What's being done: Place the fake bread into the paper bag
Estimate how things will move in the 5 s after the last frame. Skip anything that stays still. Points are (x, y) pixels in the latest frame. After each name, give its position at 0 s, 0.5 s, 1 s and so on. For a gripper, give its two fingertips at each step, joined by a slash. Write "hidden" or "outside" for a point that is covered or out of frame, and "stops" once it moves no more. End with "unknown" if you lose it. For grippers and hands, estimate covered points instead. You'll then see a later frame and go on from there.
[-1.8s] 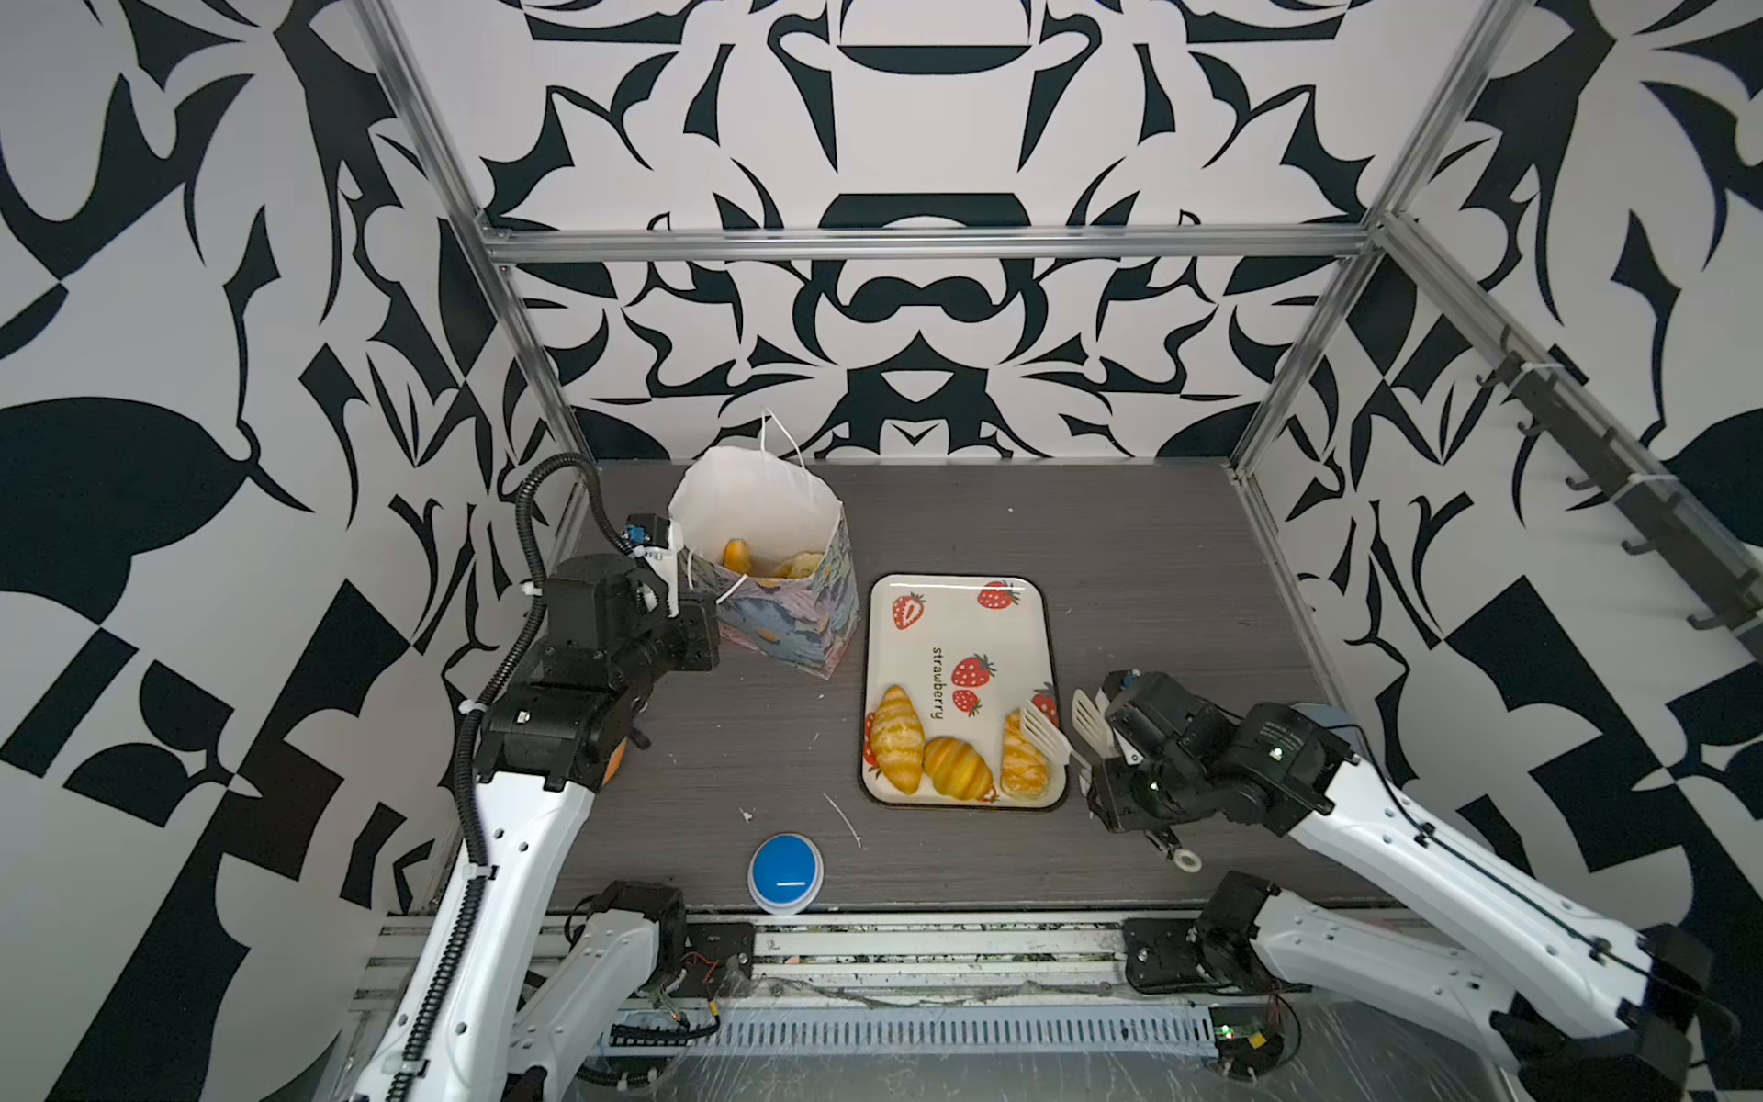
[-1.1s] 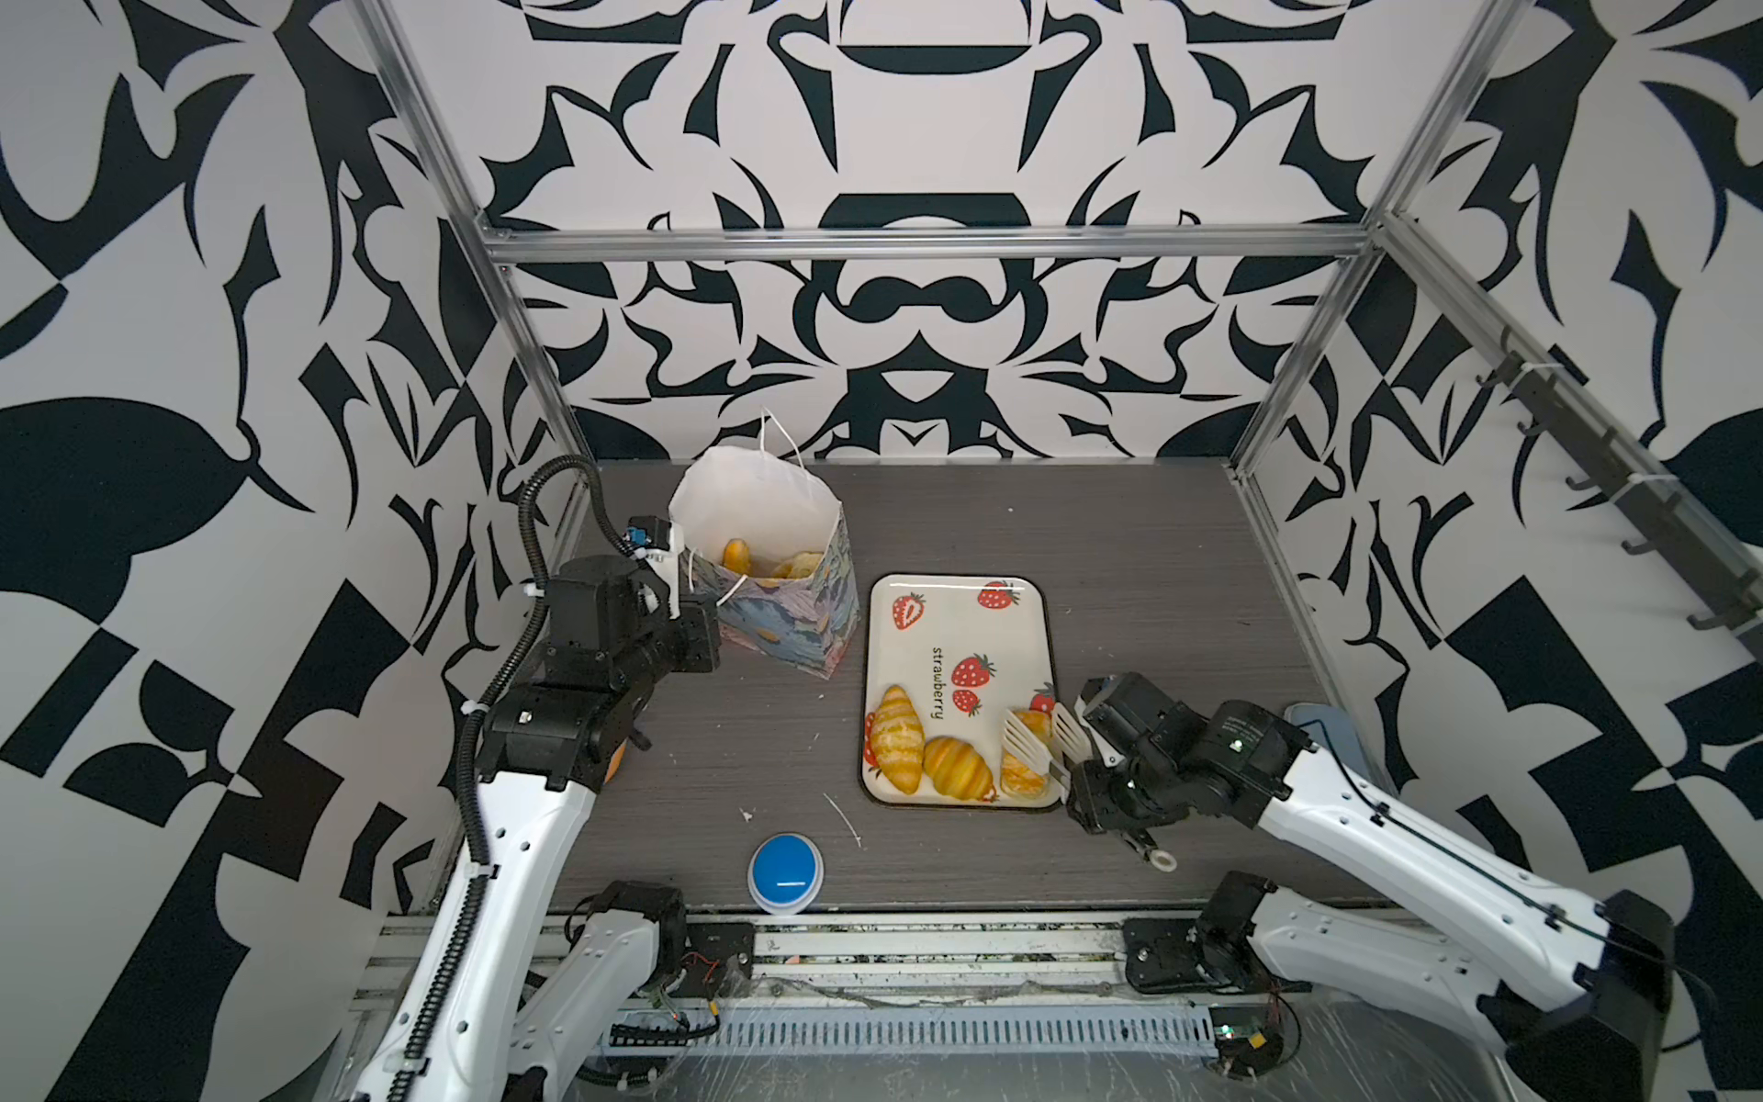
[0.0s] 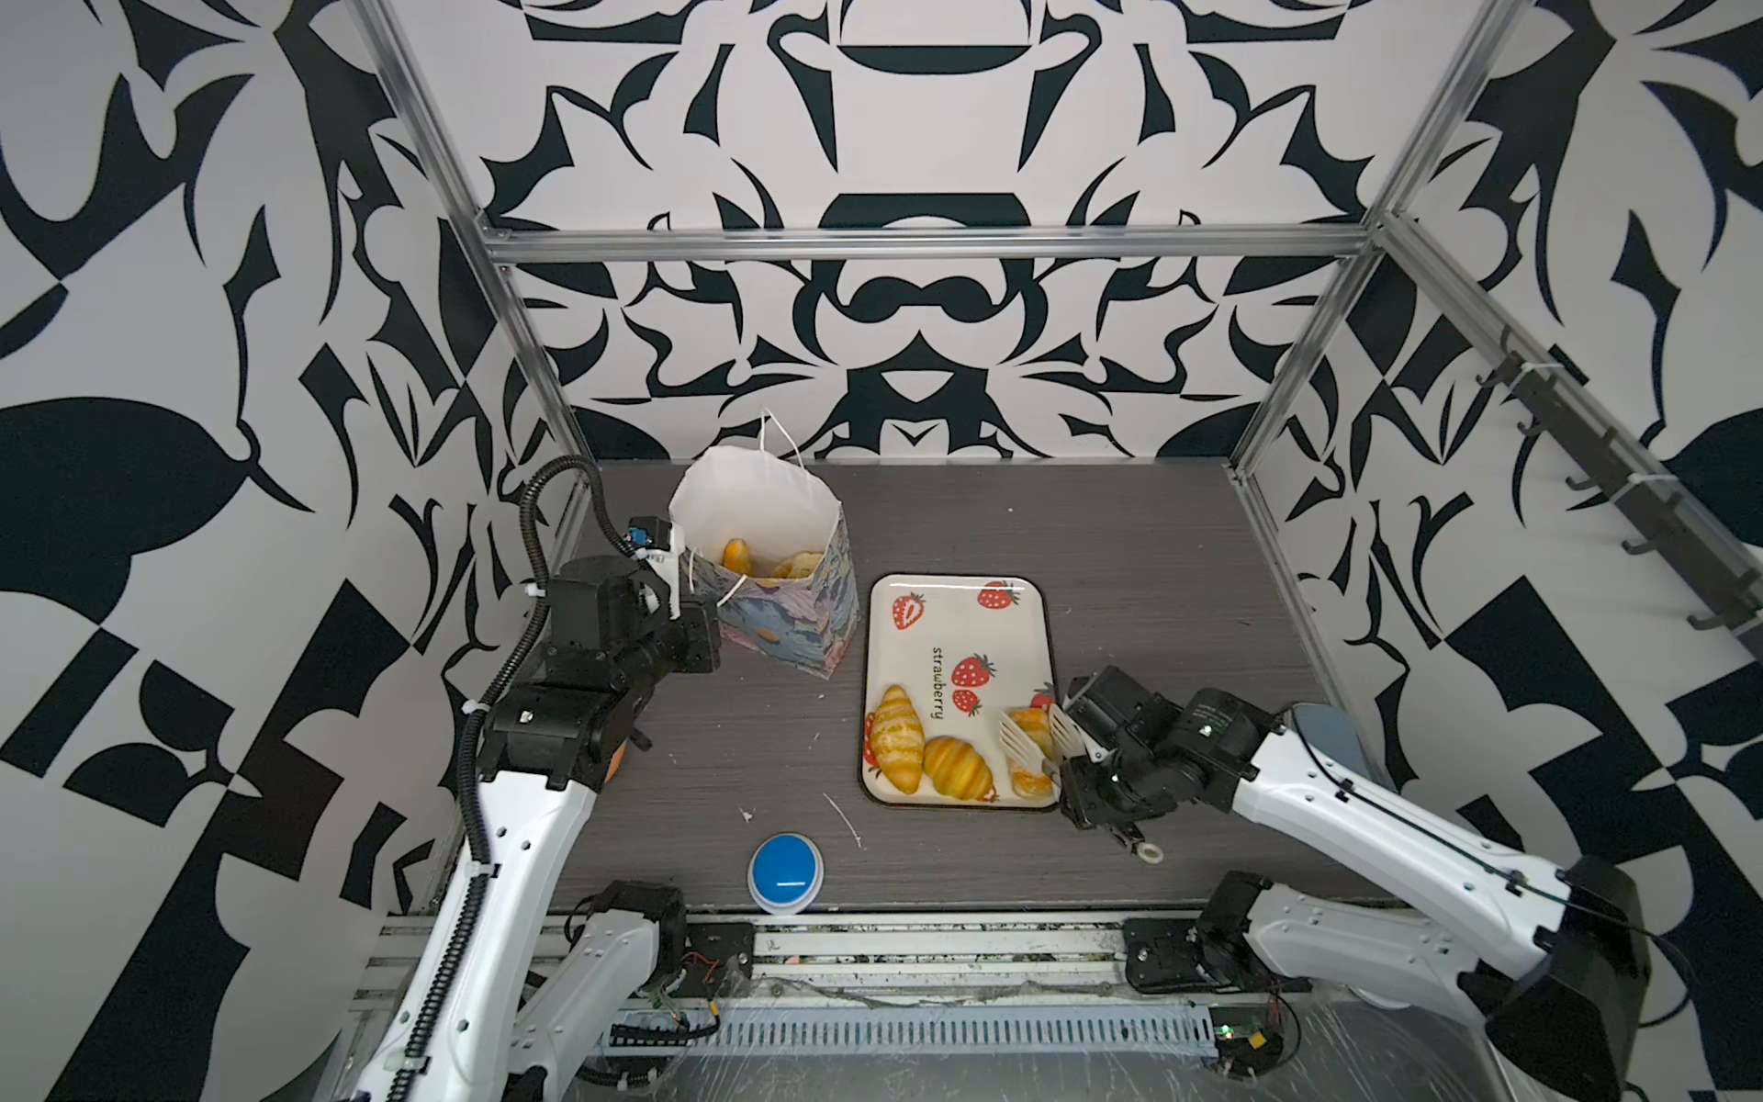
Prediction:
tongs with white slotted heads: (1069, 769) (1066, 762) (1063, 755) (1039, 696) (1011, 634) (964, 573) (927, 560) (891, 547) (854, 534) stops
fake croissant: (1030, 752) (1026, 742) (1022, 733) (992, 668) (959, 601) (901, 540) (863, 530) (825, 520) (788, 510) stops
robot's right gripper: (1063, 808)/(1101, 803) (1064, 810)/(1099, 804) (1062, 790)/(1088, 786) (1040, 736)/(1065, 730) (1006, 668)/(1031, 662) (957, 609)/(982, 603) (895, 573)/(919, 568) (857, 565)/(880, 561) (844, 569)/(867, 566) stops

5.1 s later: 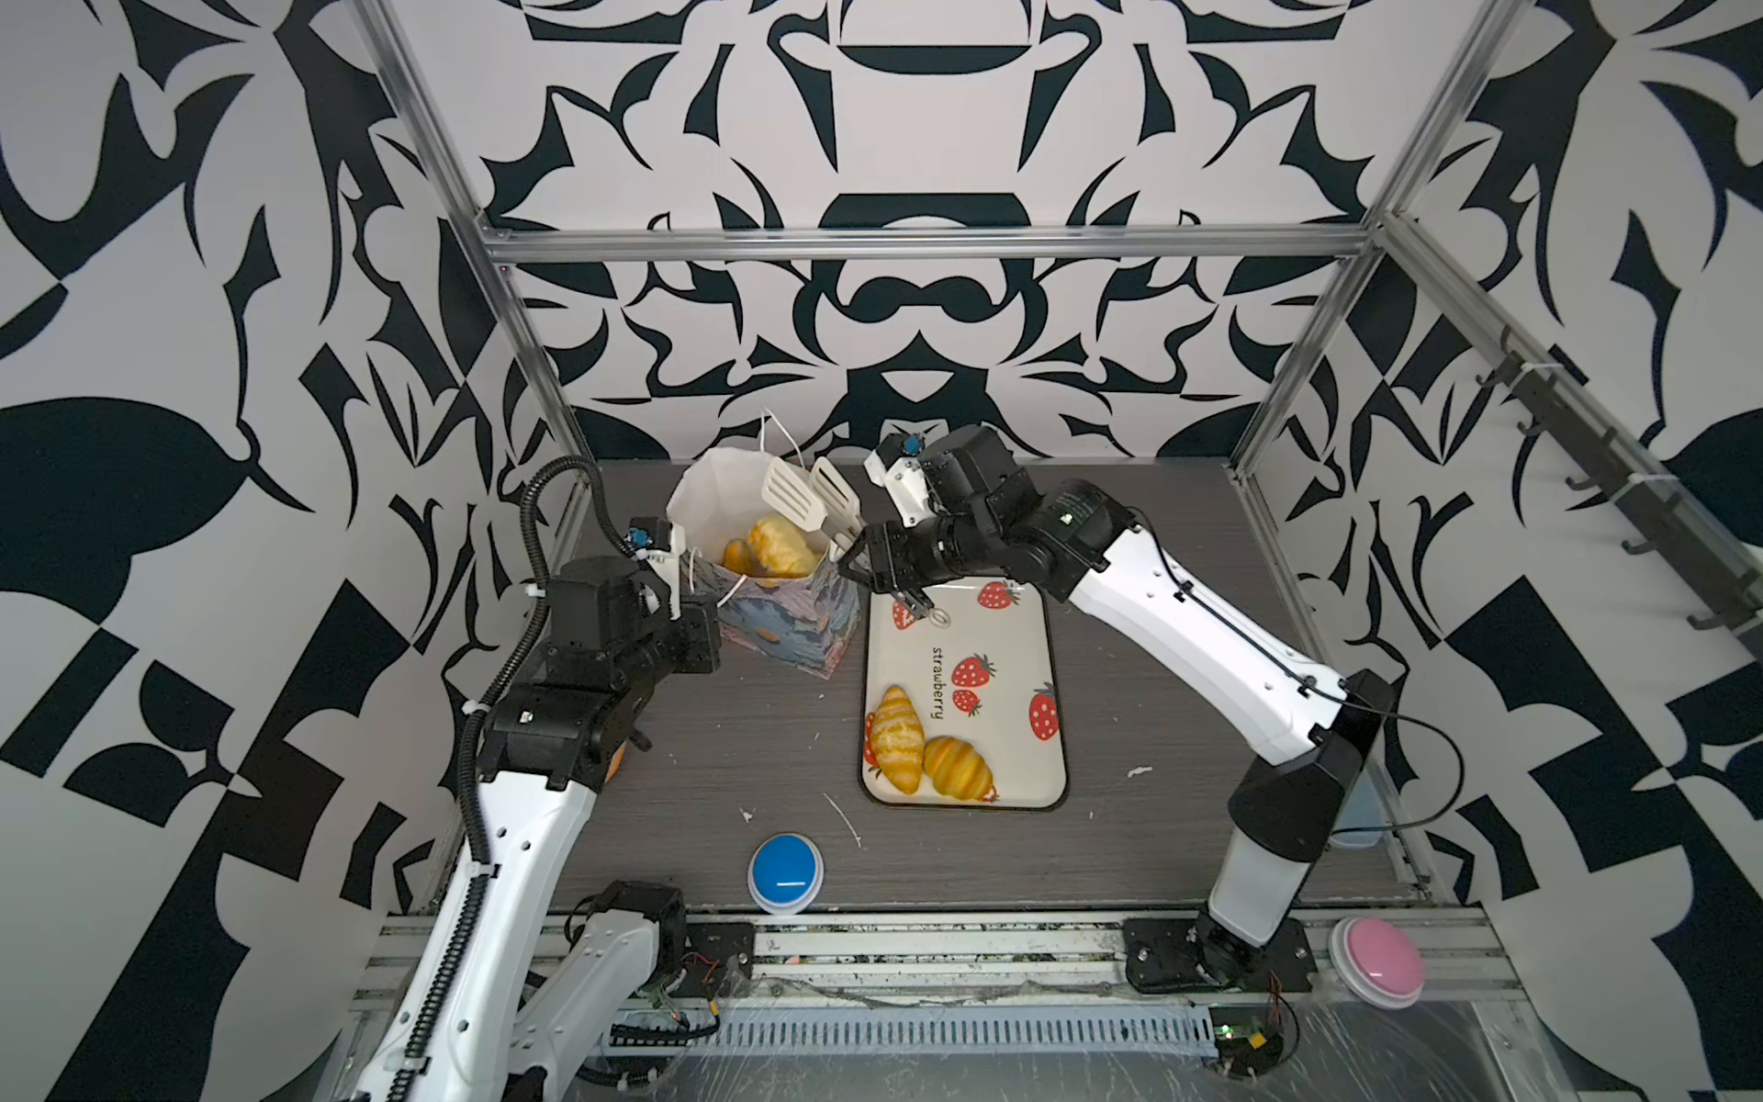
tongs with white slotted heads: (849, 529) (849, 529) (900, 539) (954, 598) (998, 671) (1020, 720) (1023, 752) (1018, 770) stops
robot's right gripper: (839, 569)/(870, 564) (840, 568)/(870, 563) (890, 565)/(921, 558) (942, 635)/(973, 626) (991, 712)/(1023, 704) (1016, 757)/(1048, 749) (1022, 788)/(1054, 779) (1016, 818)/(1047, 805) (1014, 826)/(1045, 810) (1015, 830)/(1044, 814) (1015, 809)/(1042, 794)

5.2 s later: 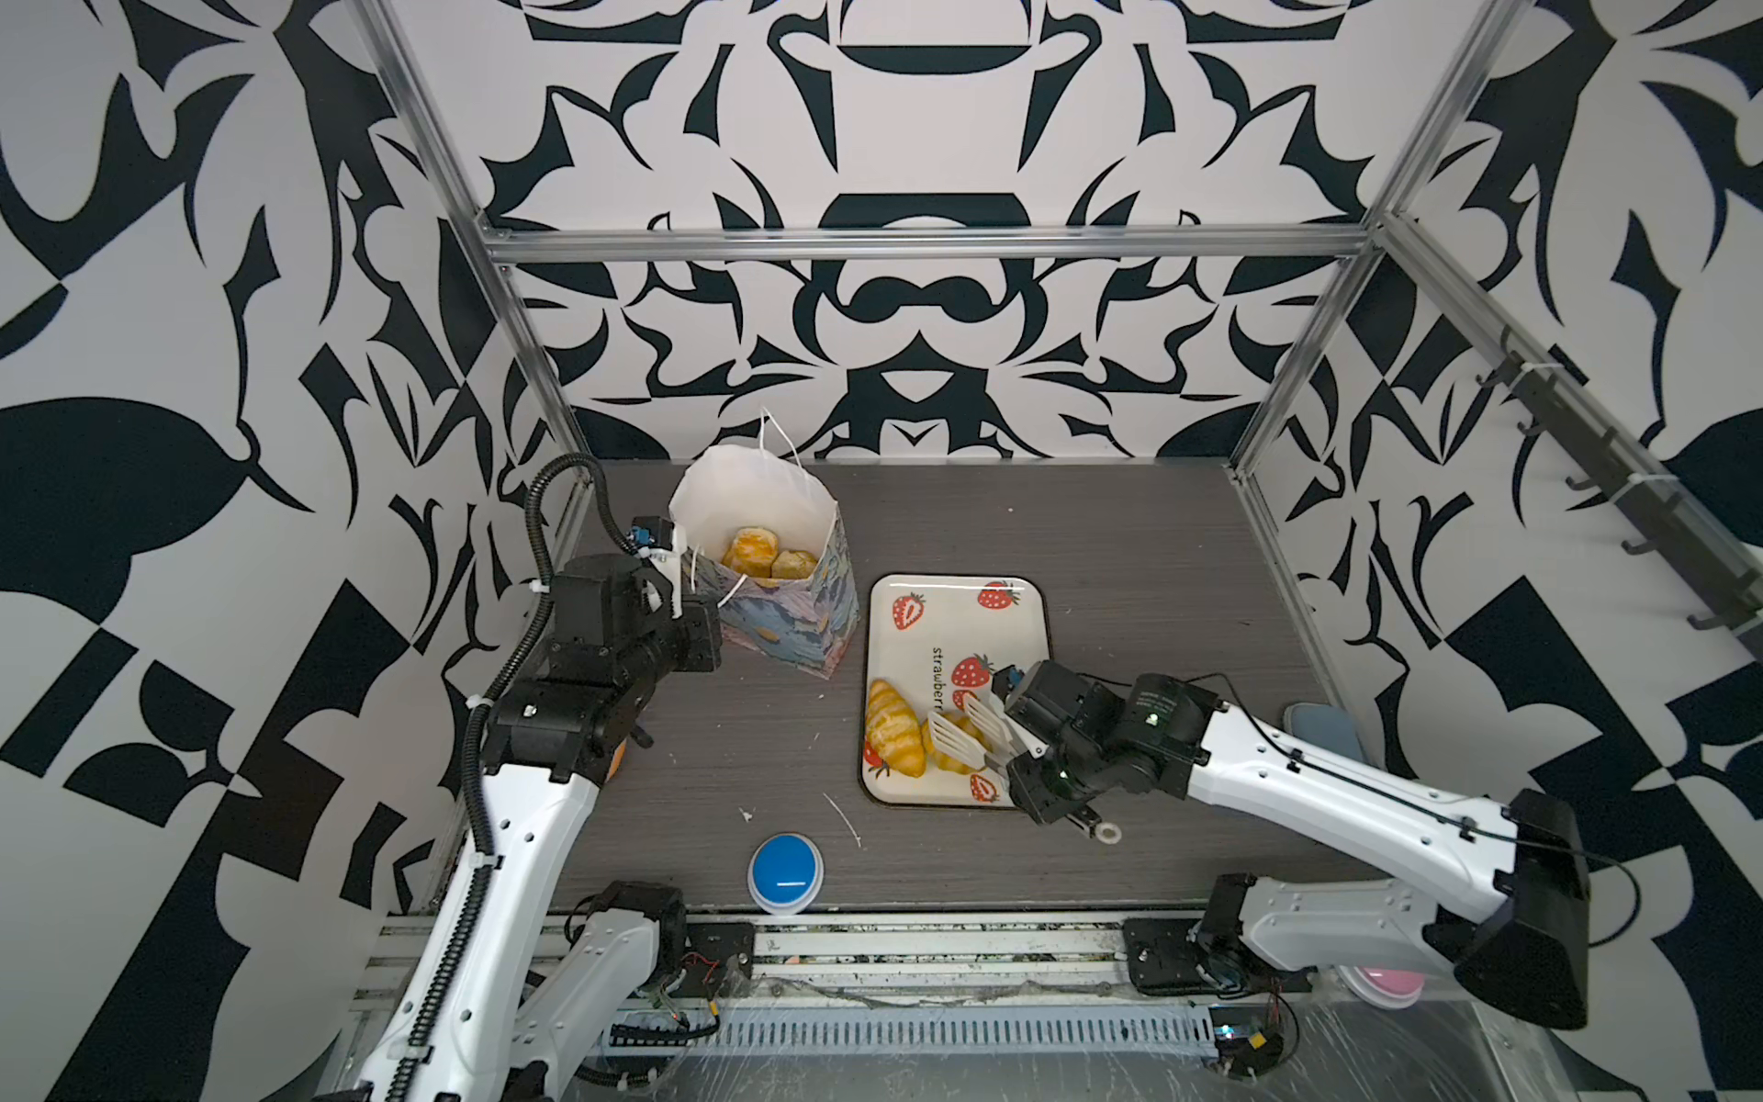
tongs with white slotted heads: (1008, 758) (1014, 749) (1005, 730) (994, 691) (973, 639) (941, 576) (897, 537) (852, 530) (838, 538) (837, 545) (855, 530)
round striped fake croissant: (956, 741) (961, 727) (956, 705) (935, 659) (904, 599) (864, 536) (820, 500) (777, 496) (769, 511) (768, 549) (768, 564)
robot's right gripper: (1014, 799)/(1041, 783) (1021, 787)/(1048, 771) (1015, 766)/(1042, 751) (999, 727)/(1026, 713) (971, 674)/(998, 660) (944, 616)/(971, 602) (900, 570)/(927, 556) (852, 566)/(878, 554) (835, 580)/(860, 569) (839, 587)/(872, 575) (851, 575)/(886, 561)

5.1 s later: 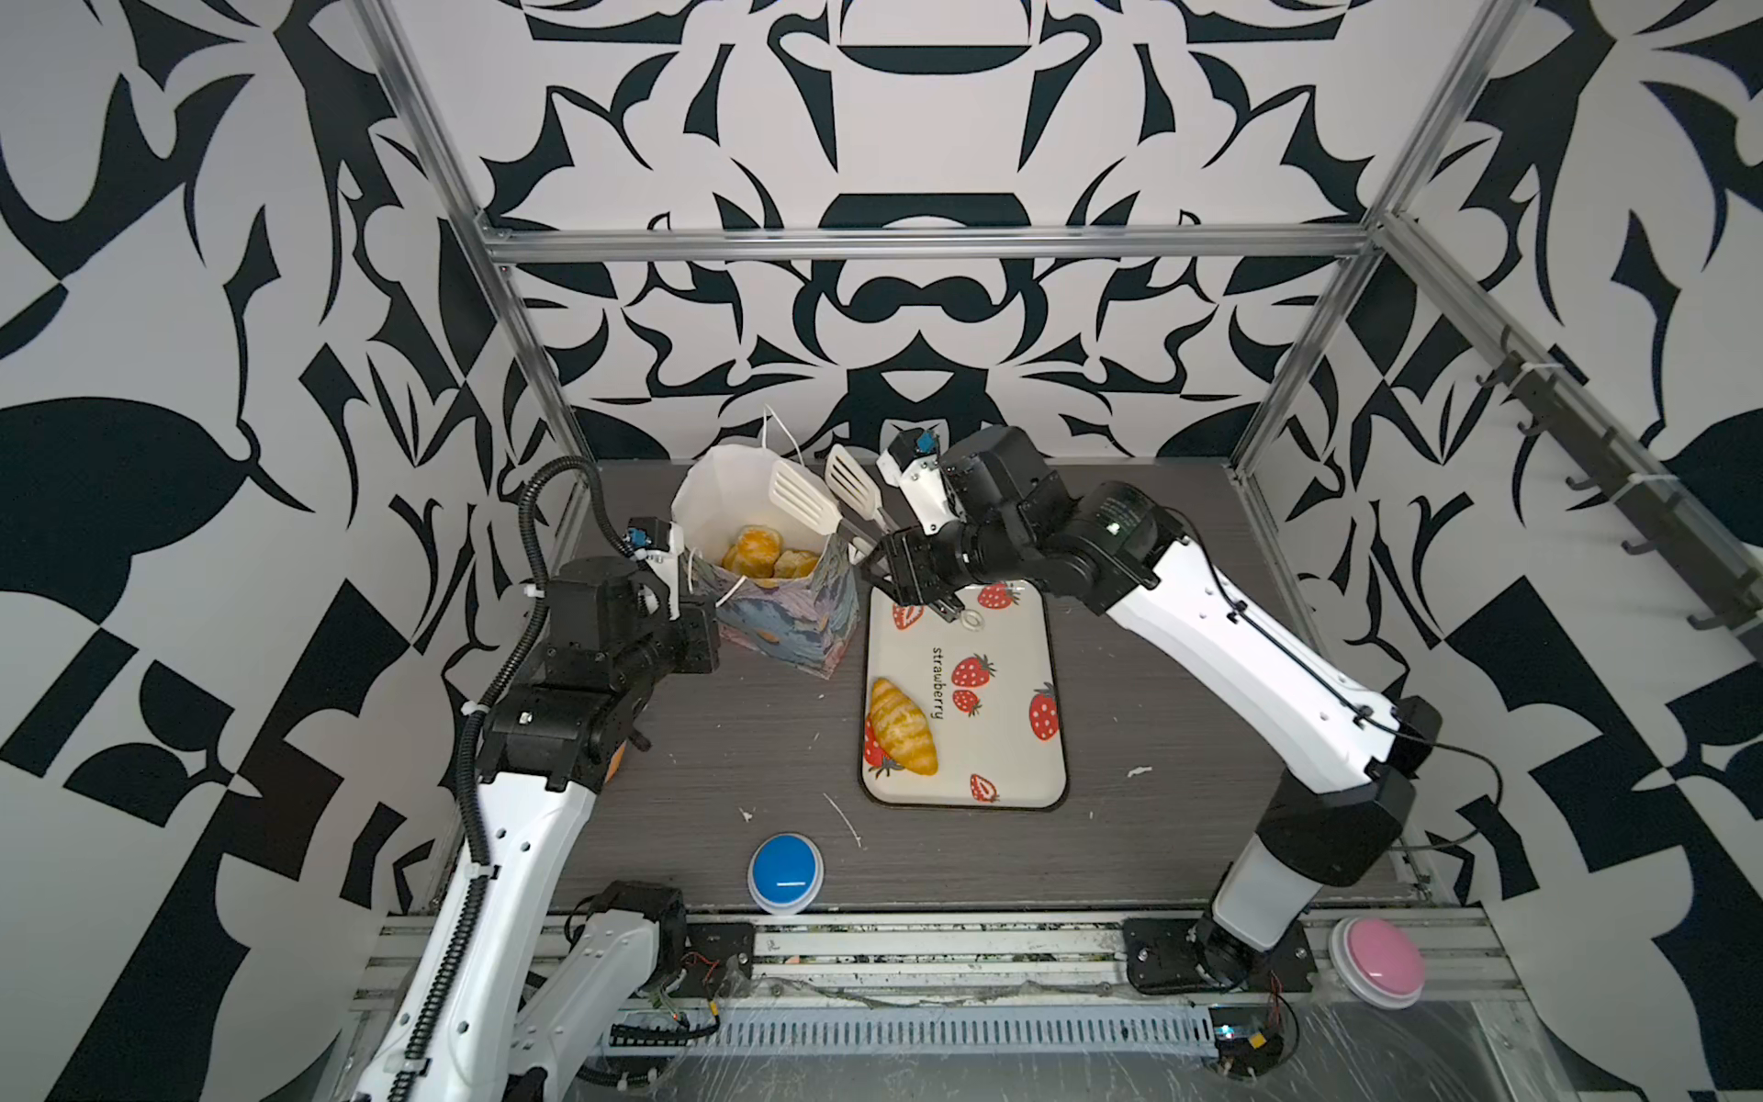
tongs with white slotted heads: (859, 526) (937, 557) (972, 615) (984, 671) (991, 714) (972, 738) (958, 750) (954, 754) (954, 751) (962, 733) (974, 702)
long fake croissant: (901, 727) (901, 727) (901, 727) (901, 727) (901, 727) (901, 727) (901, 727) (901, 727) (904, 720) (911, 697) (920, 656)
robot's right gripper: (862, 572)/(897, 558) (928, 602)/(964, 588) (965, 655)/(1001, 642) (974, 708)/(1010, 696) (986, 753)/(1022, 741) (969, 772)/(1003, 757) (955, 782)/(989, 767) (950, 794)/(983, 777) (956, 790)/(982, 777) (962, 767)/(986, 755) (978, 733)/(1003, 723)

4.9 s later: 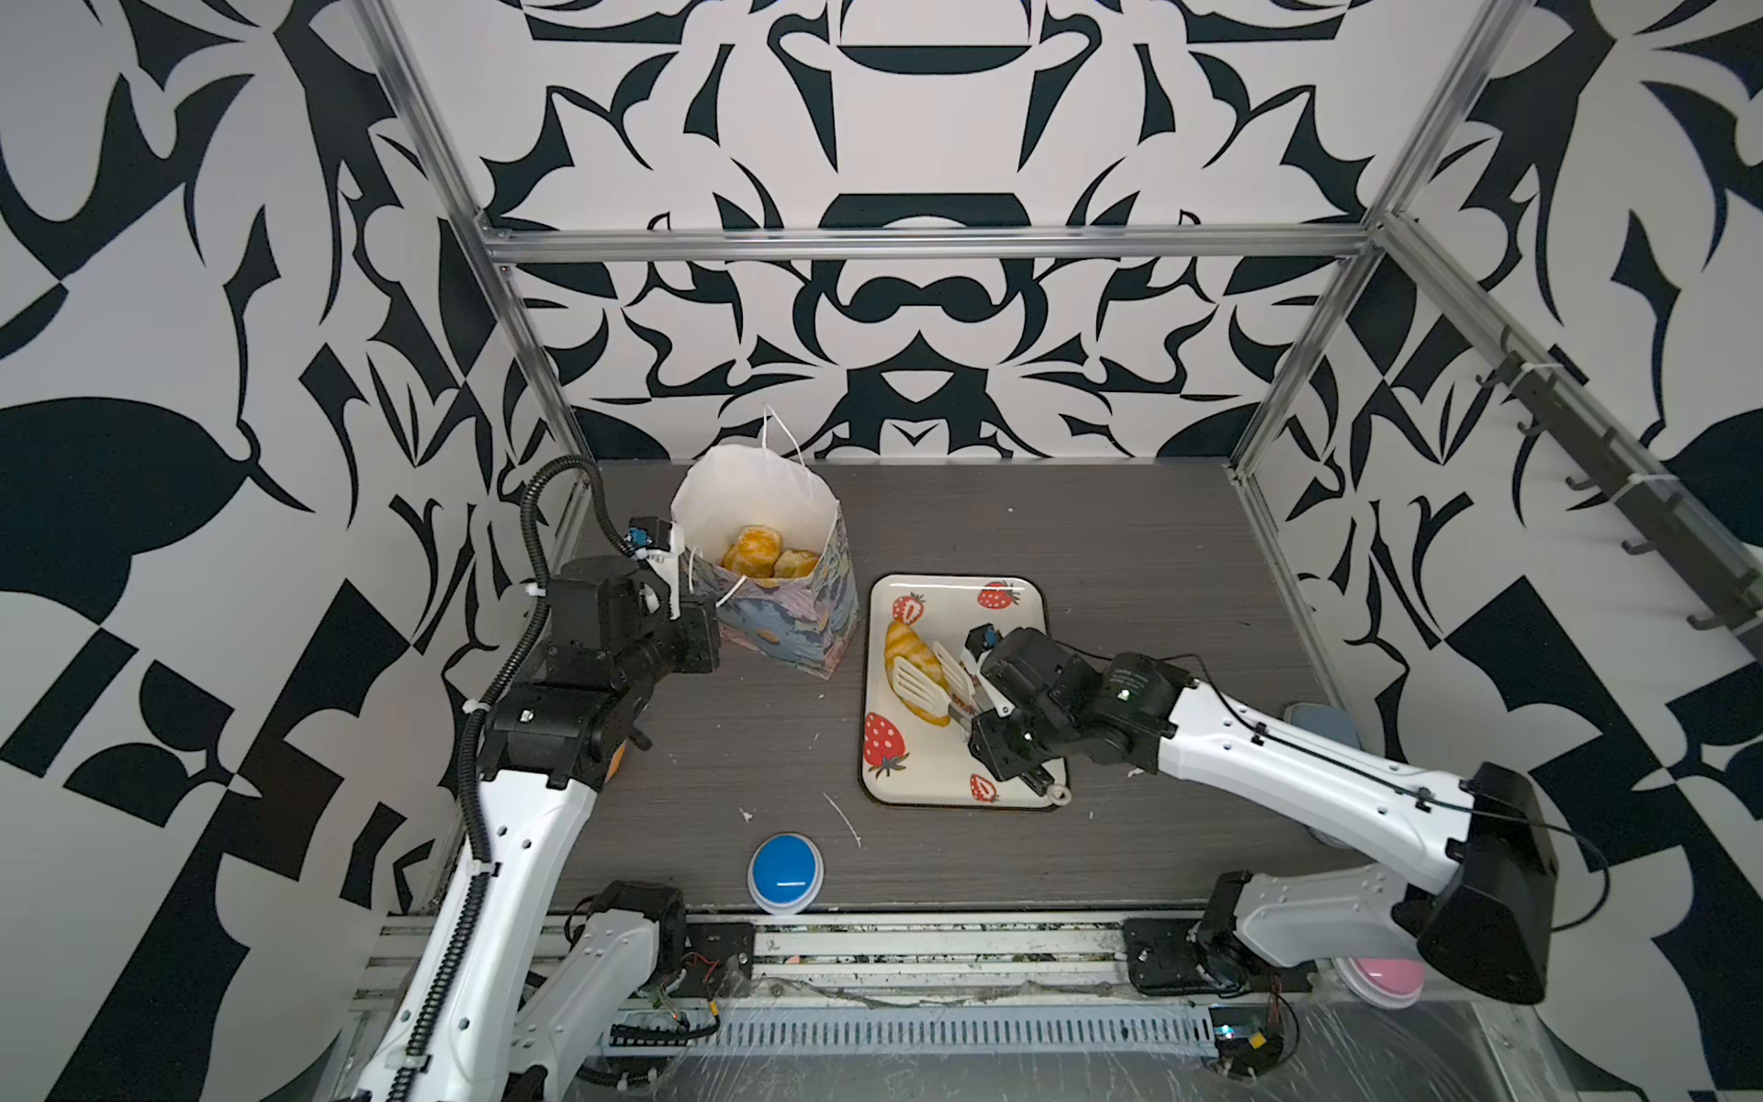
tongs with white slotted heads: (972, 716) (978, 661) (975, 617) (947, 581) (901, 545) (852, 530) (840, 535) (835, 537) (836, 530) (856, 525) (959, 546)
long fake croissant: (917, 675) (926, 603) (912, 554) (881, 523) (833, 498) (788, 483) (779, 491) (777, 499) (778, 536) (780, 568) (780, 568)
robot's right gripper: (973, 747)/(998, 736) (979, 691)/(1005, 684) (972, 650)/(998, 642) (945, 619)/(970, 610) (898, 588)/(923, 580) (854, 568)/(878, 561) (838, 574)/(863, 567) (835, 575)/(863, 568) (824, 562)/(857, 554) (847, 563)/(879, 554) (953, 583)/(985, 576)

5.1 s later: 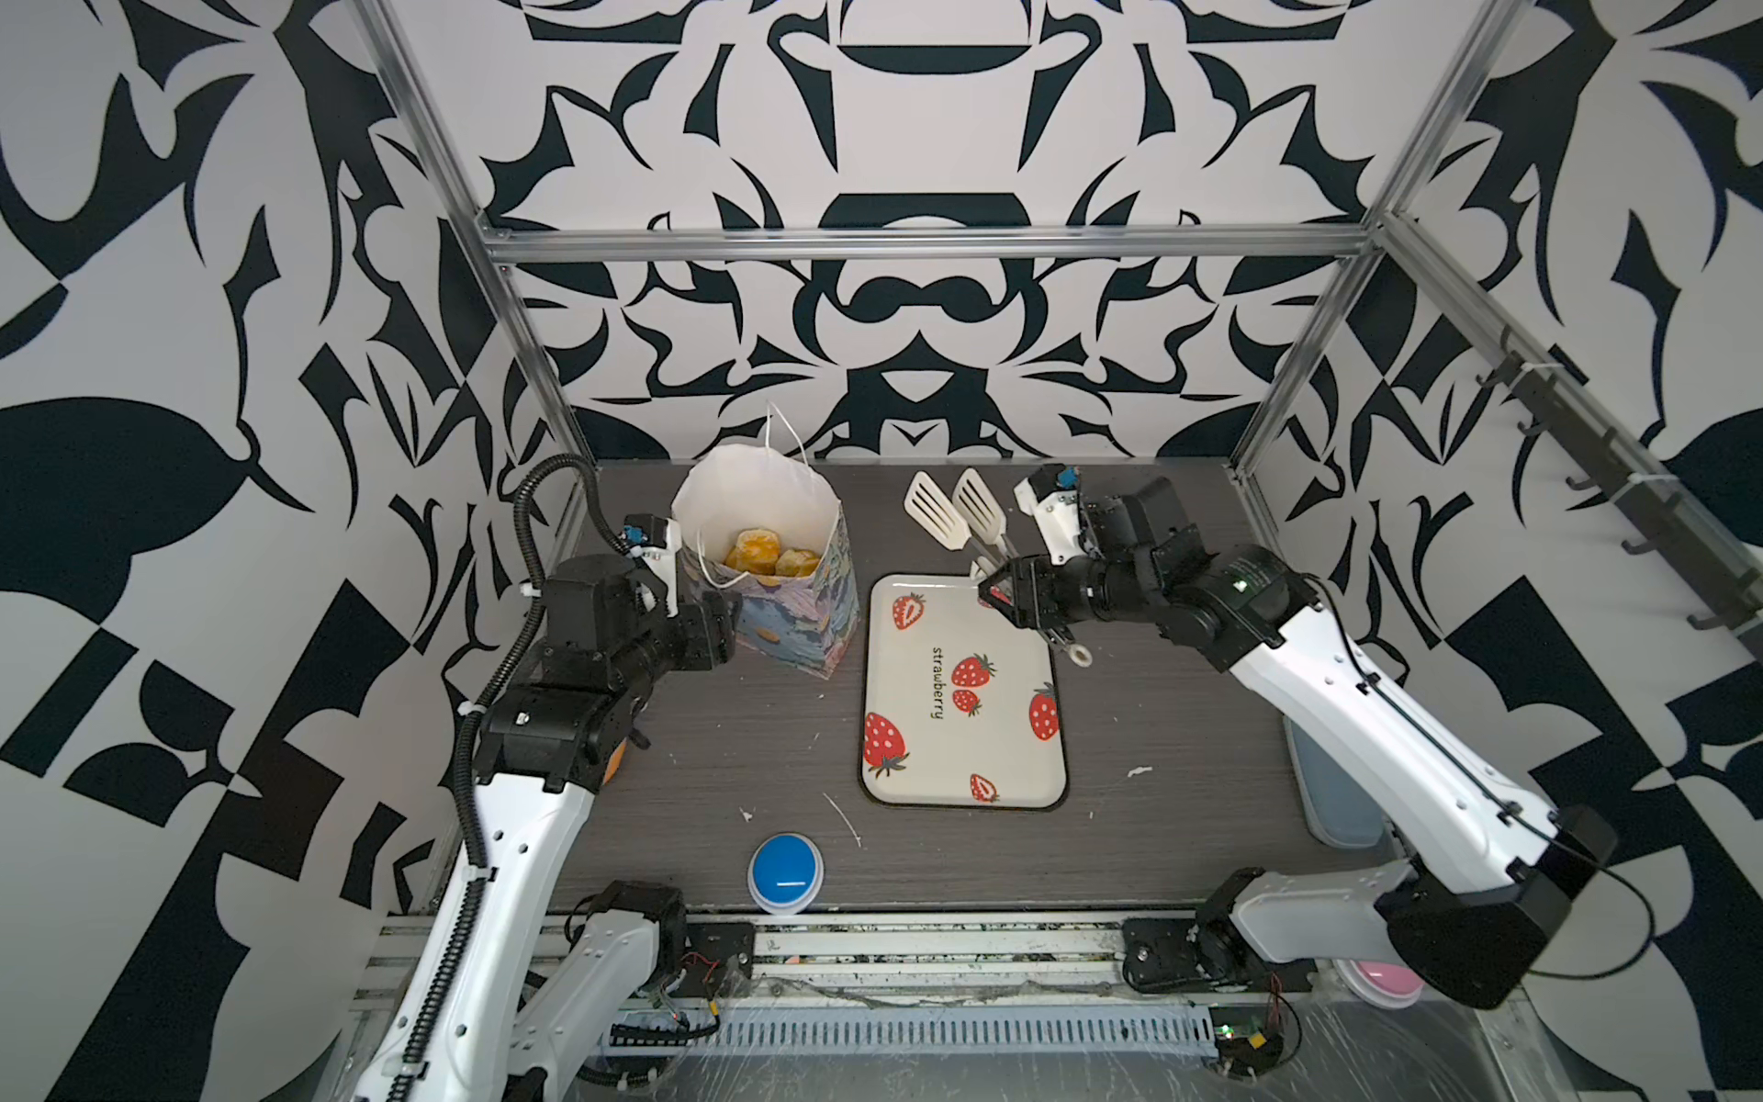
tongs with white slotted heads: (992, 554) (1060, 592) (1105, 634) (1123, 652) (1129, 661) stops
robot's left gripper: (683, 598)/(737, 596) (673, 608)/(748, 601) (688, 655)/(756, 640) (685, 664)/(757, 654) (696, 664)/(769, 662) (707, 655)/(780, 663) (706, 651)/(779, 660) (704, 647)/(777, 659) (700, 641)/(774, 654) (697, 642)/(771, 654) (665, 633)/(738, 637)
robot's right gripper: (980, 591)/(1012, 585) (1050, 616)/(1083, 615) (1087, 664)/(1119, 670) (1106, 679)/(1137, 691) (1109, 679)/(1140, 692) (1103, 692)/(1133, 705) (1108, 698)/(1140, 710) (1104, 693)/(1150, 709) (1106, 680)/(1172, 705) (1136, 643)/(1206, 671) (1134, 614)/(1209, 633)

